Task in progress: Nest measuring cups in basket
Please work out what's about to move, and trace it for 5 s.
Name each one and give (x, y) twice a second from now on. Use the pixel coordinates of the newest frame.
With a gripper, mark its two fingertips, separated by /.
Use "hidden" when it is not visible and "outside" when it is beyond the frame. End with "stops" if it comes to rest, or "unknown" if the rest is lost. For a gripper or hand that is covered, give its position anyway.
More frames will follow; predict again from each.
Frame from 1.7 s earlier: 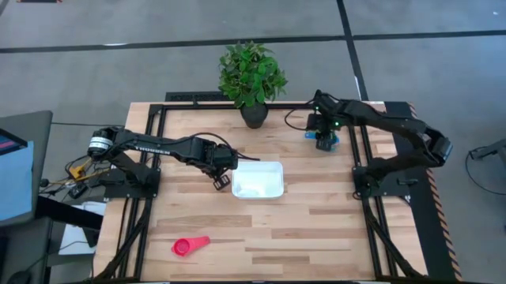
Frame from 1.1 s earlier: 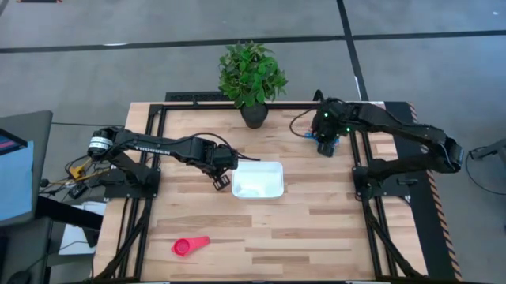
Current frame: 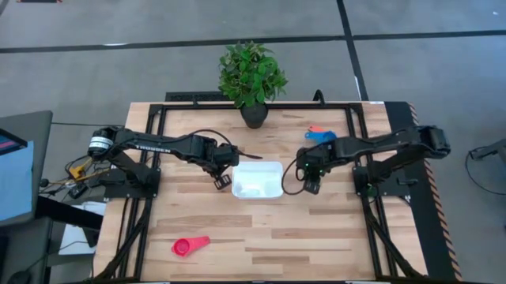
red measuring cup: (190, 245) (190, 245) (190, 245) (190, 245) (190, 245) (190, 245) (191, 245) (213, 211) (236, 174) (262, 136) (283, 130)
robot's left gripper: (221, 167)/(222, 168) (218, 177)/(218, 179) (200, 206)/(201, 208) (182, 234)/(183, 237) (186, 236)/(186, 239) (186, 236)/(186, 239) (184, 239)/(184, 240) (195, 242)/(195, 242) (239, 170)/(239, 170) (262, 140)/(262, 140) (281, 134)/(281, 134)
robot's right gripper: (304, 180)/(307, 172) (302, 183)/(306, 174) (299, 182)/(305, 171) (296, 176)/(302, 166) (296, 176)/(302, 166) (295, 176)/(301, 166) (295, 176)/(301, 166) (296, 167)/(303, 159) (300, 157)/(304, 150) (296, 137)/(299, 130) (288, 143)/(294, 130)

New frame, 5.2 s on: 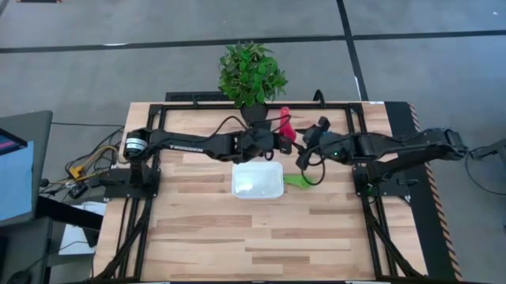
red measuring cup: (287, 127) (287, 129) (291, 135) (303, 135) (314, 135) (326, 135) (331, 138) (338, 142) (345, 147) (347, 155) (339, 159)
robot's left gripper: (283, 132)/(283, 132) (287, 138)/(287, 138) (291, 151)/(293, 151) (297, 154)/(297, 154) (292, 155)/(292, 155) (288, 155)/(288, 155) (287, 154)/(287, 154) (287, 153)/(287, 153) (285, 155)/(285, 155) (285, 156)/(285, 156) (284, 160)/(284, 160)
robot's right gripper: (289, 141)/(296, 130) (294, 133)/(297, 128) (298, 135)/(299, 134) (306, 141)/(306, 140) (323, 137)/(323, 137) (332, 132)/(332, 132) (338, 137)/(338, 137) (343, 141)/(343, 141) (355, 146)/(355, 146) (356, 155)/(356, 155) (348, 165)/(348, 165)

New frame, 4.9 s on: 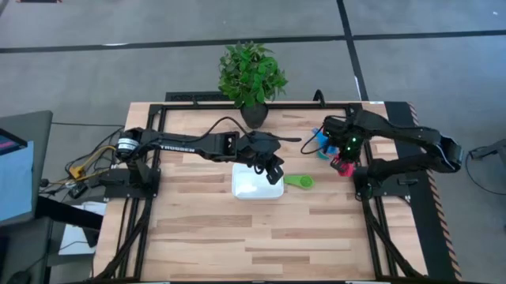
red measuring cup: (342, 161) (325, 153) (323, 143) (323, 137) (323, 140) stops
green measuring cup: (299, 181) (299, 181) (299, 181) (299, 181) (299, 181) (299, 181) (299, 181) (299, 181) (299, 180) (305, 161) (323, 141)
robot's left gripper: (284, 160)/(284, 160) (282, 161)/(282, 161) (279, 162)/(279, 162) (279, 162)/(279, 162) (278, 161)/(278, 161) (278, 158)/(278, 158) (277, 154)/(277, 154) (275, 154)/(275, 154) stops
robot's right gripper: (348, 163)/(348, 163) (333, 155)/(333, 155) (329, 138)/(329, 138) (329, 137)/(329, 137) (328, 140)/(329, 138) (328, 143)/(333, 139) (309, 168)/(311, 162) (304, 177)/(305, 170) (304, 181)/(304, 176) (309, 169)/(309, 168) (331, 146)/(333, 145)

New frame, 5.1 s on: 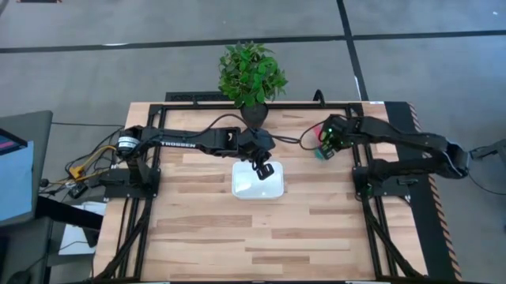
red measuring cup: (324, 141) (324, 141) (324, 141) (324, 141) (323, 142) (317, 146) (311, 150) stops
green measuring cup: (327, 137) (326, 139) (326, 140) (326, 140) (325, 141) (320, 144) (314, 148) (313, 148) stops
blue measuring cup: (323, 143) (323, 143) (323, 143) (323, 143) (323, 144) (318, 148) (311, 152) stops
orange measuring cup: (324, 144) (324, 144) (324, 144) (324, 144) (323, 144) (318, 149) (311, 153) stops
teal measuring cup: (323, 147) (323, 147) (323, 147) (323, 147) (322, 147) (317, 151) (310, 156) stops
robot's left gripper: (272, 154)/(272, 154) (273, 152)/(273, 152) (289, 146)/(289, 146) (306, 150)/(306, 150) (310, 144)/(310, 144) (307, 138)/(307, 138) (305, 138)/(305, 138) (298, 134)/(298, 134) (293, 150)/(293, 150) (285, 152)/(285, 152) (273, 134)/(273, 134)
robot's right gripper: (332, 144)/(333, 143) (331, 144)/(335, 141) (333, 131)/(339, 129) (337, 133)/(342, 132) (337, 135)/(342, 134) (317, 140)/(320, 139) (321, 143)/(324, 142) (317, 150)/(326, 144) (314, 156)/(323, 151) (311, 159)/(320, 155) (314, 158)/(319, 156)

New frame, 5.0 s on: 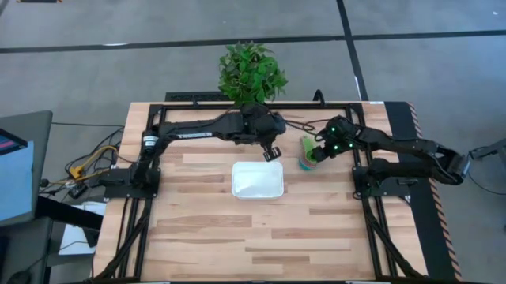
red measuring cup: (309, 153) (312, 155) (315, 156) (289, 161) (265, 168) (257, 177) stops
green measuring cup: (310, 150) (313, 151) (317, 153) (289, 158) (264, 164) (255, 173) stops
blue measuring cup: (308, 155) (312, 156) (315, 158) (288, 163) (264, 169) (257, 178) stops
orange measuring cup: (308, 155) (312, 157) (315, 159) (288, 164) (264, 170) (257, 179) stops
teal measuring cup: (308, 158) (310, 159) (313, 161) (286, 165) (263, 171) (257, 180) stops
robot's left gripper: (273, 134)/(273, 134) (265, 133)/(265, 133) (243, 139)/(243, 139) (216, 122)/(216, 122) (214, 126)/(214, 126) (215, 137)/(215, 137) (217, 140)/(217, 140) (220, 129)/(221, 130) (247, 136)/(247, 137) (246, 141)/(246, 141) (215, 148)/(215, 148)
robot's right gripper: (314, 158)/(319, 156) (315, 159)/(317, 158) (320, 158)/(322, 156) (297, 155)/(299, 153) (269, 167)/(270, 163) (261, 173)/(261, 168) (264, 180)/(263, 176) (262, 177)/(260, 167) (266, 154)/(266, 145) (300, 143)/(299, 142) (310, 160)/(310, 160)

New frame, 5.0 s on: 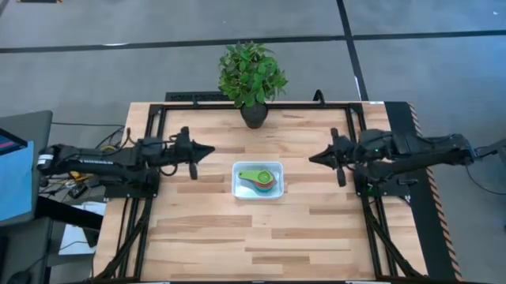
robot's left gripper: (215, 148)/(215, 148) (207, 161)/(207, 161) (204, 164)/(204, 164) (204, 167)/(204, 167) (204, 171)/(204, 171) stops
robot's right gripper: (310, 160)/(310, 160) (320, 160)/(320, 160) (322, 159)/(322, 159) (318, 166)/(318, 165) (321, 163)/(321, 163) (318, 165)/(318, 164) (316, 168)/(316, 165) stops

